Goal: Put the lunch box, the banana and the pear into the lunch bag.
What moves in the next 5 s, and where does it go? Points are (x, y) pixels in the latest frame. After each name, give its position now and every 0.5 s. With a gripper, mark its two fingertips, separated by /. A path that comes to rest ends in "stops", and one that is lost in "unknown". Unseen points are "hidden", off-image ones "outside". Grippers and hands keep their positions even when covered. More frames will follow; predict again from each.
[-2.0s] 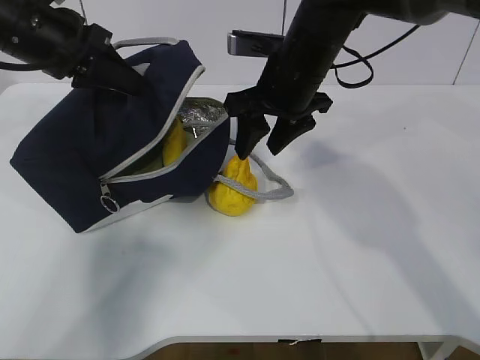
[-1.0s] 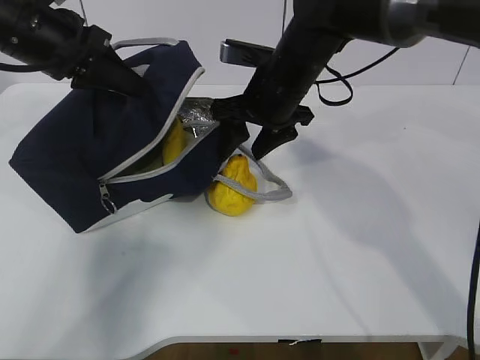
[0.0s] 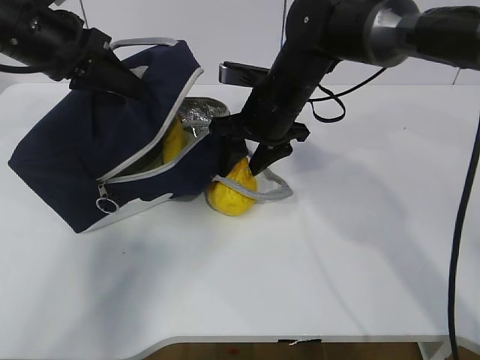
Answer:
navy lunch bag: (121, 139) (119, 139) (120, 137) (121, 135) (122, 133) (122, 133) (122, 131) (120, 132) (115, 132) stops
yellow pear: (233, 188) (233, 188) (219, 167) (206, 145) (192, 124) (162, 129) (135, 137) hidden hidden hidden hidden
yellow banana: (171, 137) (170, 136) (170, 136) (170, 137) (169, 137) (170, 135) (172, 132) (170, 129) (163, 121) (159, 119) (159, 119)
olive green lunch box: (140, 161) (139, 160) (139, 159) (139, 158) (139, 157) (141, 155) (142, 153) (141, 152) (137, 152) stops
robot's left gripper: (139, 91)/(139, 91) (136, 95)/(136, 95) (135, 96)/(135, 96) (134, 94)/(134, 94) (135, 70)/(135, 70) (137, 63)/(137, 63) (135, 62)/(135, 62) (130, 65)/(130, 65) (106, 66)/(106, 66) (89, 74)/(89, 74) (89, 74)/(89, 74)
robot's right gripper: (223, 171)/(251, 170) (228, 171)/(249, 170) (228, 144)/(245, 142) (233, 108)/(251, 106) (193, 99)/(212, 104) (168, 80)/(186, 88) (146, 94)/(169, 109) (154, 88)/(182, 107) (190, 78)/(218, 89) (210, 90)/(238, 98) (207, 114)/(234, 123)

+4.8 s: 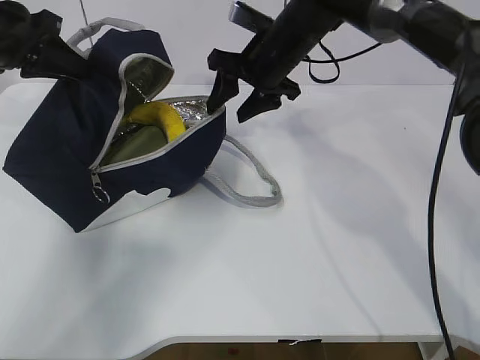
navy lunch bag: (113, 133) (113, 134) (113, 134) (114, 135) (122, 128) (154, 122) (224, 123) (271, 126) (283, 129) stops
yellow banana: (159, 119) (159, 119) (159, 120) (159, 120) (146, 129) (158, 131) (219, 128) (264, 123) (272, 121) hidden hidden
robot's left gripper: (89, 74)/(89, 74) (89, 75)/(89, 75) (88, 75)/(88, 75) (90, 79)/(90, 79) (96, 86)/(96, 86) (113, 52)/(113, 52) (164, 58)/(164, 58) (225, 87)/(225, 87) (221, 91)/(222, 90) (217, 103)/(228, 90) (218, 105)/(230, 91)
robot's right gripper: (210, 109)/(237, 116) (201, 104)/(227, 115) (203, 118)/(227, 128) (214, 131)/(217, 132) (215, 112)/(215, 112) (220, 56)/(220, 56) (280, 54)/(281, 54) (323, 29)/(323, 29) (305, 56)/(319, 50) (292, 58)/(327, 44) (285, 35)/(322, 23)

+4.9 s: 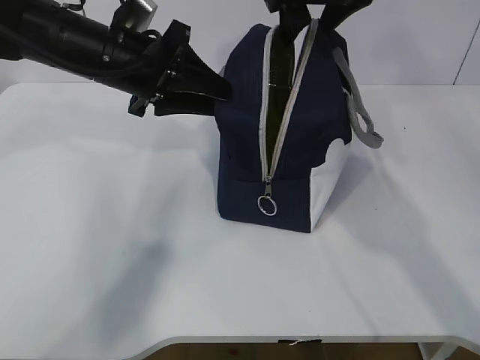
robot's left gripper: (218, 107)/(230, 92) (212, 110)/(228, 94) (194, 93)/(213, 79) (118, 106)/(142, 104) (107, 90)/(130, 89) (108, 90)/(131, 88) (116, 89)/(138, 85) stops
robot's right gripper: (286, 39)/(322, 27) outside outside outside (345, 11)/(387, 3) (343, 120)/(375, 100) (342, 200)/(364, 172) (365, 221)/(393, 199) (302, 219)/(330, 196) (287, 218)/(316, 195) (270, 226)/(297, 205)

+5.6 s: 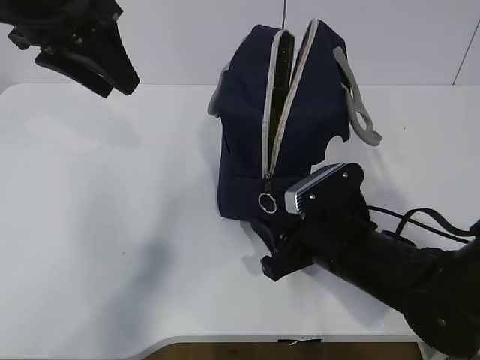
robot's right gripper: (256, 224)/(283, 205) (246, 218)/(272, 202) (235, 223)/(261, 204) (242, 216)/(267, 201) (249, 208)/(264, 200) (254, 205)/(262, 201) (257, 204)/(262, 201) (260, 199)/(261, 199) (270, 199)/(270, 199) (285, 171)/(285, 170) (271, 103)/(271, 103)

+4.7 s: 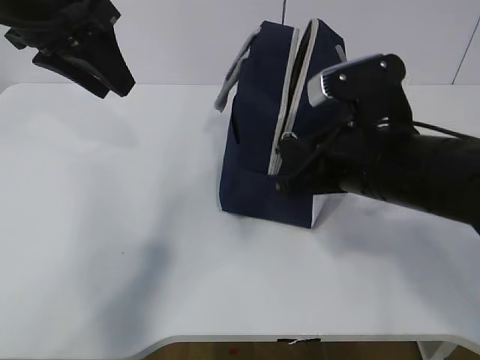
navy lunch bag: (283, 125) (276, 124) (271, 123) (267, 123) (263, 125) (258, 127) (248, 132) (237, 137) (233, 139) (230, 142) (228, 144)
robot's left gripper: (111, 90)/(130, 88) (112, 90)/(131, 89) (143, 116)/(159, 121) (192, 107)/(206, 114) (212, 117)/(218, 120) (199, 126)/(199, 126) (182, 135)/(182, 135) (165, 139)/(165, 139) (157, 138)/(157, 138) (151, 93)/(173, 107) (179, 20)/(202, 31)
robot's right gripper: (285, 154)/(285, 153) (267, 80)/(268, 80) (259, 46)/(260, 46) (257, 32)/(258, 32) (254, 36)/(255, 36) (269, 24)/(270, 24) (285, 6)/(286, 6) (302, 32)/(302, 32) (301, 50)/(301, 50) (297, 47)/(297, 47) (296, 49)/(296, 49)

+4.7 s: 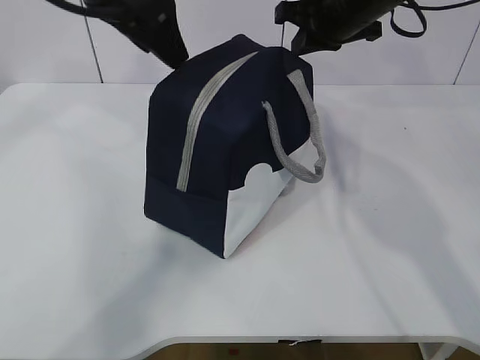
navy lunch bag: (229, 143) (228, 144) (227, 146) (223, 149) (218, 152) (213, 155) (209, 158) stops
robot's left gripper: (157, 48)/(181, 62) (196, 28)/(219, 37) (216, 52)/(236, 58) (226, 69)/(228, 70) (212, 74)/(212, 74) (206, 78)/(206, 78) (206, 79)/(206, 79) (203, 77)/(203, 77) (192, 74)/(193, 74) (162, 53)/(187, 61) outside
robot's right gripper: (297, 49)/(297, 49) (296, 49)/(296, 49) (296, 49)/(296, 49) (294, 57)/(294, 57) (282, 72)/(282, 73) (280, 45)/(281, 45) (278, 85)/(278, 85) (273, 103)/(273, 103) (266, 75)/(283, 78) (287, 14)/(314, 15) outside

